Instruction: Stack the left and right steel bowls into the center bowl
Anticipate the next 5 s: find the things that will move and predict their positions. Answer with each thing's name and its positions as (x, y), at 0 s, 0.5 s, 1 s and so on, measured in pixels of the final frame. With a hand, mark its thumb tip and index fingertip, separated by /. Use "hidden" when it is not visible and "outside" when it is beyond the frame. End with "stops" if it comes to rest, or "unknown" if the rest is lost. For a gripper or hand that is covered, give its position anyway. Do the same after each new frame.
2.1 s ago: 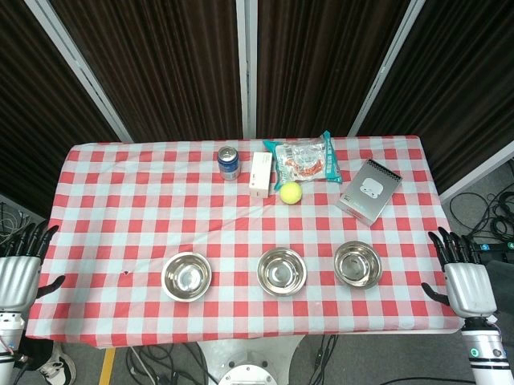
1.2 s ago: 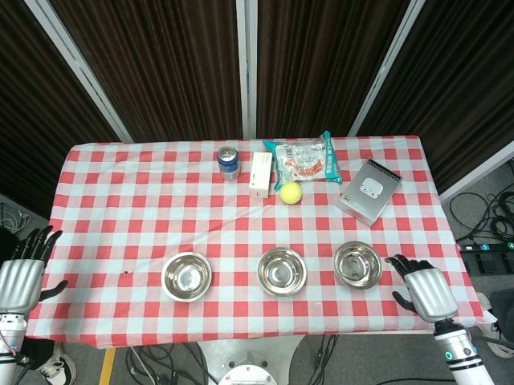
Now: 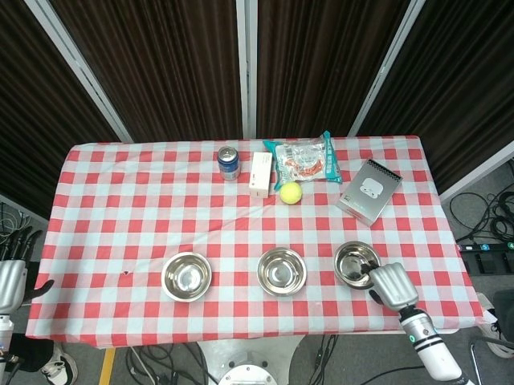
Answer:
steel bowl: (357, 265) (357, 264) (355, 261) (358, 260) (349, 256) (315, 257) (285, 267) (281, 272) stops
left robot hand: (53, 281)/(42, 231) (48, 279)/(35, 230) (47, 279)/(34, 230) (47, 280)/(34, 231) (47, 280)/(34, 231) (46, 280)/(32, 231) (43, 281)/(30, 232) (45, 281)/(32, 231) (56, 281)/(47, 231) (81, 288)/(81, 238) (120, 306)/(134, 261)
right robot hand: (369, 291)/(361, 269) (363, 288)/(355, 269) (359, 285)/(351, 269) (358, 283)/(351, 267) (349, 279)/(342, 264) (318, 282)/(308, 266) (291, 289)/(280, 274) (309, 285)/(294, 259) (371, 261)/(361, 226) (428, 258)/(427, 216) (431, 257)/(432, 212)

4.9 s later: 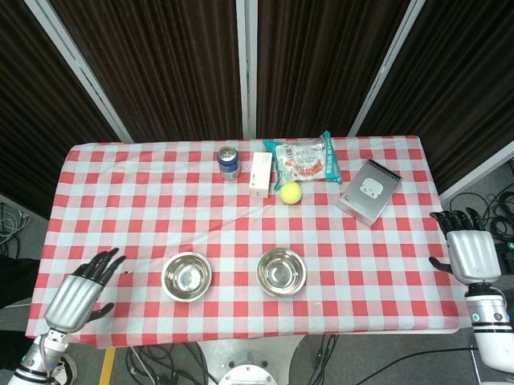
steel bowl: (186, 277) (186, 277) (186, 277) (186, 277) (186, 277) (186, 277) (194, 277) (189, 276) (214, 272) (239, 270) (239, 271)
left robot hand: (113, 304)/(125, 257) (146, 315)/(168, 278) (159, 313)/(181, 285) (164, 306)/(183, 284) (171, 303)/(187, 286) (178, 300)/(192, 287) (183, 297)/(196, 284) (183, 295)/(194, 282) (206, 290)/(219, 278) (233, 290)/(245, 276) (235, 290)/(251, 276)
right robot hand: (430, 258)/(430, 213) (437, 250)/(440, 204) (441, 245)/(446, 201) (446, 243)/(452, 199) (448, 242)/(455, 197) (449, 241)/(456, 198) (451, 241)/(458, 198) (452, 241)/(460, 197) (454, 230)/(467, 186) (460, 223)/(476, 180) (460, 214)/(478, 168)

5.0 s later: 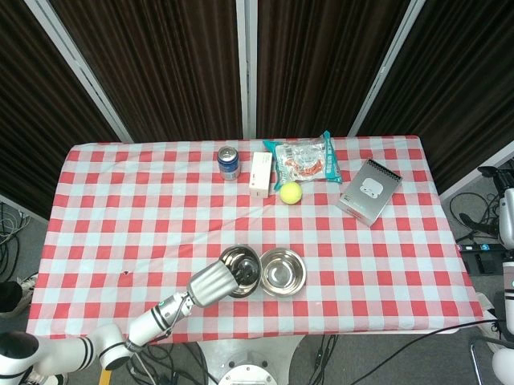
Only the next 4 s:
steel bowl: (239, 271) (247, 265) (255, 267) (266, 267) (275, 265) (279, 274) stops
left robot hand: (235, 290)/(251, 276) (243, 286)/(258, 269) (251, 287)/(267, 272) (263, 285)/(279, 271) (271, 284)/(287, 269) (268, 289)/(281, 275) (246, 259)/(260, 245) (136, 241)/(140, 205) (78, 258)/(72, 216)
right robot hand: (460, 214)/(478, 168) (469, 207)/(490, 159) (486, 206)/(509, 160) (494, 201)/(512, 158) (498, 198)/(512, 156) (501, 195)/(512, 154) (496, 200)/(512, 158) (447, 241)/(453, 197) (436, 276)/(434, 226)

